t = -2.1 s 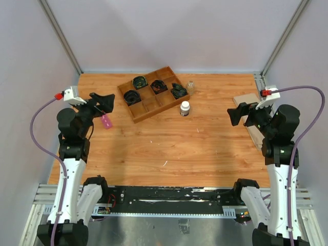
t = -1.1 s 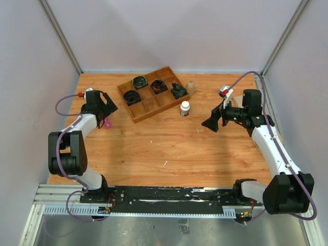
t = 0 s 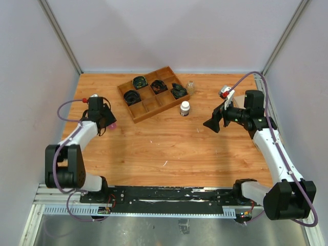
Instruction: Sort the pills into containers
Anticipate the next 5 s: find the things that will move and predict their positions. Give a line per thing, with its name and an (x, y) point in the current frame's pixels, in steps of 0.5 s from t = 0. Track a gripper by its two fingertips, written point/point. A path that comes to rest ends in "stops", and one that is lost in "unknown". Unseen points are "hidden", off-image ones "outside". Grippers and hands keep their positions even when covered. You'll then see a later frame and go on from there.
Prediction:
pink pill organizer: (109, 120) (153, 124) (182, 143) (186, 149) (186, 149) (186, 149) (186, 149) (186, 149) (187, 150) (189, 152) (190, 155)
robot's left gripper: (108, 122)/(114, 119) (148, 129)/(155, 130) (175, 144)/(179, 150) (181, 146)/(184, 156) (169, 143)/(175, 161) (170, 149)/(174, 167) (171, 149)/(176, 164) (172, 144)/(176, 155) (177, 148)/(179, 155) (179, 151)/(180, 158) (179, 154)/(181, 161)
robot's right gripper: (204, 123)/(213, 111) (205, 123)/(215, 110) (211, 121)/(222, 108) (211, 121)/(221, 108) (208, 134)/(213, 116) (199, 157)/(194, 137) (192, 156)/(186, 139) (190, 156)/(186, 139) (190, 156)/(186, 141) (189, 158)/(184, 142) (188, 160)/(183, 144)

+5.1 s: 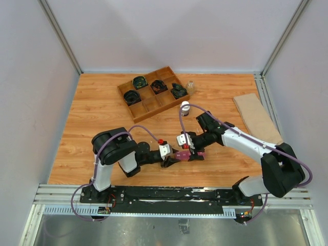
robot's left gripper: (179, 153)/(181, 160) (179, 152)/(181, 159) (180, 152)/(182, 159) (179, 152)/(181, 159) (179, 152)/(181, 159) (180, 153)/(181, 160) (180, 154)/(182, 161) (180, 154)/(182, 161) (181, 153)/(183, 160) (180, 148)/(184, 161) (185, 127)/(192, 142)
robot's right gripper: (188, 161)/(182, 145) (187, 161)/(182, 146) (185, 159)/(182, 148) (185, 157)/(183, 149) (185, 157)/(183, 150) (185, 157)/(183, 149) (183, 145)/(184, 137) (184, 145)/(185, 139) (189, 140)/(191, 124) (196, 134)/(201, 116) (201, 128)/(209, 111)

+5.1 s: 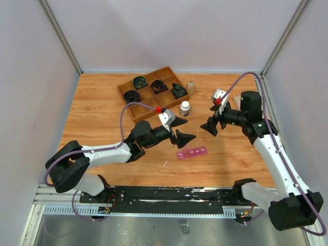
clear glass pill bottle: (191, 87) (191, 87) (191, 87) (191, 87) (197, 92) (196, 110) (191, 135) (191, 137) (192, 133) stops
robot's left gripper: (188, 122)/(196, 136) (159, 133)/(172, 142) (148, 137)/(163, 147) (149, 137)/(164, 147) (149, 137)/(164, 147) (150, 137)/(163, 147) (150, 137)/(163, 148) stops
robot's right gripper: (201, 125)/(210, 109) (194, 94)/(203, 82) (188, 85)/(197, 77) (186, 85)/(192, 81) (190, 89)/(194, 85) (196, 113)/(199, 108) (184, 139)/(186, 132) (185, 132)/(188, 126) (187, 134)/(193, 119) (204, 127)/(205, 124) (204, 138)/(204, 137)

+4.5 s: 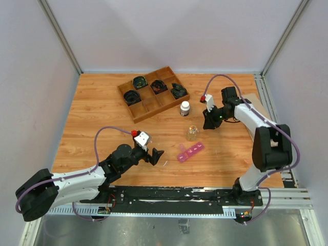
robot's left gripper: (151, 139)/(164, 150) (151, 138)/(164, 150) (151, 138)/(164, 149) (150, 138)/(162, 150) (173, 167)/(173, 168) (181, 166)/(182, 167) (175, 161)/(176, 161) (169, 162)/(175, 166) (165, 155)/(170, 159) (168, 156)/(170, 159) (174, 154)/(174, 154)
robot's right gripper: (204, 128)/(205, 126) (204, 138)/(204, 138) (200, 148)/(201, 147) (205, 136)/(206, 134) (201, 128)/(203, 121) (203, 132)/(205, 125) (202, 135)/(205, 125) (199, 163)/(193, 144) (195, 160)/(188, 144) (193, 158)/(189, 147) (192, 157)/(190, 149)

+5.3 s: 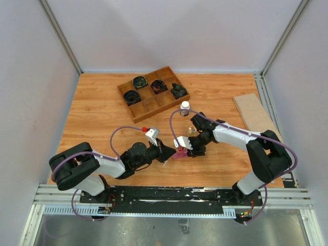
clear glass pill bottle: (192, 133) (192, 133) (192, 133) (192, 133) (192, 133) (192, 133) hidden hidden hidden hidden (184, 134)
robot's left gripper: (176, 150)/(176, 150) (176, 152)/(176, 152) (176, 150)/(176, 150) (177, 153)/(177, 153) (172, 154)/(173, 154) (163, 149)/(172, 156) (181, 120)/(194, 126) (187, 123)/(198, 129) (186, 126)/(195, 131) (186, 126)/(194, 130) (183, 125)/(190, 128)
robot's right gripper: (192, 157)/(190, 149) (192, 157)/(190, 149) (192, 157)/(190, 149) (192, 157)/(190, 149) (193, 161)/(188, 146) (194, 153)/(191, 135) (208, 126)/(217, 111) (213, 122)/(224, 111) (213, 122)/(224, 111) (213, 123)/(223, 112) (211, 127)/(220, 114)

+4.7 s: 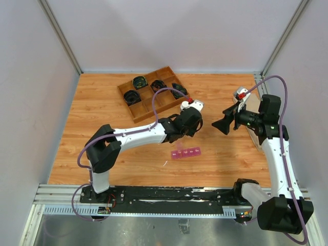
clear glass pill bottle: hidden (184, 135) (185, 141) (187, 141) (187, 137) (186, 136) (186, 137) (187, 136) (187, 141) (188, 144) (189, 148)
robot's left gripper: (186, 124)/(194, 127) (178, 128)/(184, 132) (172, 142)/(176, 146) (179, 136)/(183, 139) (178, 132)/(182, 135) (177, 132)/(181, 134) (178, 132)/(182, 135) (178, 132)/(182, 135) (173, 132)/(179, 139) (167, 141)/(173, 159) (171, 143)/(175, 165)
robot's right gripper: (213, 123)/(223, 112) (209, 135)/(215, 117) (199, 154)/(196, 130) (187, 151)/(187, 129) (184, 147)/(184, 132) (182, 149)/(182, 133) (181, 149)/(181, 135) (181, 147)/(181, 136) (183, 150)/(181, 139) (187, 155)/(184, 144) (188, 158)/(184, 147)

